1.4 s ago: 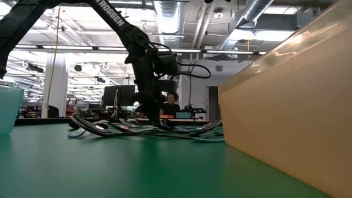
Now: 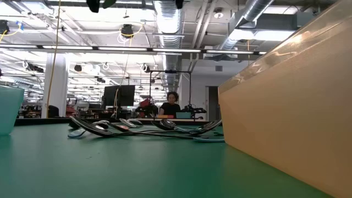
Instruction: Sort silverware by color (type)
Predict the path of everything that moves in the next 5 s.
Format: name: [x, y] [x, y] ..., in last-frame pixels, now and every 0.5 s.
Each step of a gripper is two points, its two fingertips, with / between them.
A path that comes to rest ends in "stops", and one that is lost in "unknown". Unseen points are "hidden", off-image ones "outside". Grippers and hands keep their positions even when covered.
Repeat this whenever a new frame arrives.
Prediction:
small silver spoon: [110, 1] [119, 1] [128, 1] [134, 2] [136, 5] [129, 11] [76, 23] [25, 12] [18, 31] [16, 30] [10, 24]
robot's left gripper: outside outside outside outside [138, 1]/outside outside outside outside outside outside outside
robot's right gripper: outside outside outside outside outside outside/[123, 0] [70, 1]/[70, 2] outside [8, 7]/[9, 8] [4, 1]/[4, 2] outside

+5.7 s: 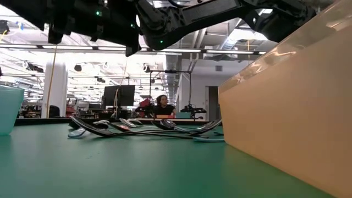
small silver spoon: hidden [7, 16] [7, 18] [8, 23] hidden hidden hidden hidden hidden hidden hidden
robot's left gripper: outside outside outside outside outside outside outside outside outside [102, 5]/outside [105, 21]/[105, 13]
robot's right gripper: outside outside outside outside outside [17, 23]/[19, 33] [122, 40]/[123, 45] [183, 39]/[183, 42] [223, 11]/[223, 16] [244, 14]/[245, 20] [215, 34]/[214, 41]

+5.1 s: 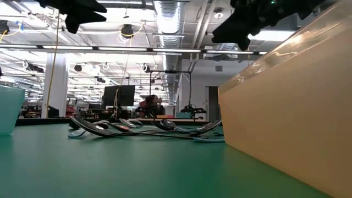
robot's left gripper: [107, 20]/[108, 13] [125, 30]/[127, 24] [132, 42]/[134, 38] [131, 42]/[134, 38] [131, 43]/[134, 38] [124, 54]/[126, 51] [123, 71]/[124, 67] [106, 85]/[106, 85] [92, 102]/[99, 102] [80, 116]/[92, 119] [69, 118]/[84, 121]
robot's right gripper: [210, 36]/[210, 42] [193, 37]/[194, 43] [194, 38]/[194, 44] [193, 37]/[194, 44] [193, 38]/[194, 44] [193, 38]/[194, 44] [193, 38]/[194, 45] [194, 41]/[195, 47] [194, 42]/[195, 48] [195, 43]/[196, 49] [196, 45]/[196, 51]

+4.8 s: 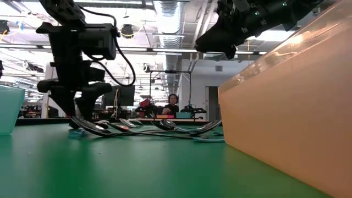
large silver spoon: [179, 131] [179, 131] [179, 131] [179, 131] [179, 131] [179, 131] [179, 131] [177, 130] [171, 125] [167, 124] [168, 120]
light blue plastic utensil: [180, 130] [180, 130] [180, 130] [180, 130] [180, 130] [180, 130] [180, 130] [181, 130] [182, 129] [181, 127] [179, 119]
robot's left gripper: [74, 119]/[88, 122] [71, 117]/[86, 120] [73, 116]/[88, 119] [72, 116]/[88, 119] [80, 116]/[95, 118] [89, 115]/[102, 117] [92, 114]/[104, 116] stops
robot's right gripper: [195, 43]/[196, 49] [196, 46]/[197, 52] [196, 46]/[197, 52] [197, 47]/[197, 53] [196, 55]/[198, 60] [210, 100]/[215, 102] [196, 86]/[196, 89] [205, 122]/[205, 124] [208, 130]/[209, 133] [208, 131]/[208, 131] [202, 116]/[202, 116]

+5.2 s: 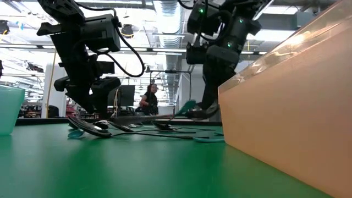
large silver spoon: [169, 116] [179, 112] [190, 93] [184, 60] hidden hidden hidden hidden hidden hidden hidden
light blue plastic utensil: [178, 114] [155, 115] [135, 129] stops
robot's left gripper: [94, 113]/[105, 115] [94, 113]/[105, 115] [94, 113]/[105, 115] [94, 113]/[105, 115] [94, 112]/[105, 115] [95, 112]/[107, 115] [102, 111]/[114, 113] [104, 110]/[115, 111] [105, 109]/[116, 111] stops
robot's right gripper: [202, 109]/[202, 109] [213, 97]/[213, 97] [213, 80]/[213, 80] [205, 51]/[205, 51] [214, 1]/[214, 1] outside outside outside [339, 8]/[337, 9] [334, 48]/[333, 49] [332, 47]/[330, 47]

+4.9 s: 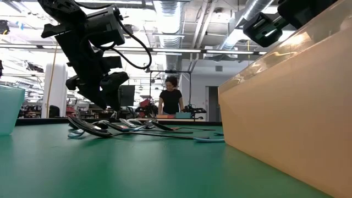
robot's left gripper: [106, 108]/[117, 110] [107, 107]/[118, 109] [107, 107]/[118, 109] [111, 106]/[122, 107] [111, 106]/[123, 107] [112, 106]/[123, 107] [123, 92]/[133, 91] [128, 31]/[135, 22] [122, 12]/[126, 1] [119, 18]/[122, 4] [120, 20]/[122, 5]
robot's right gripper: [332, 46]/[331, 47] [335, 66]/[333, 67] [329, 73]/[328, 74] [323, 87]/[322, 87] [309, 90]/[299, 94] [292, 64]/[281, 72] [239, 23]/[234, 31] outside outside [242, 5]/[239, 10] [226, 34]/[224, 38]

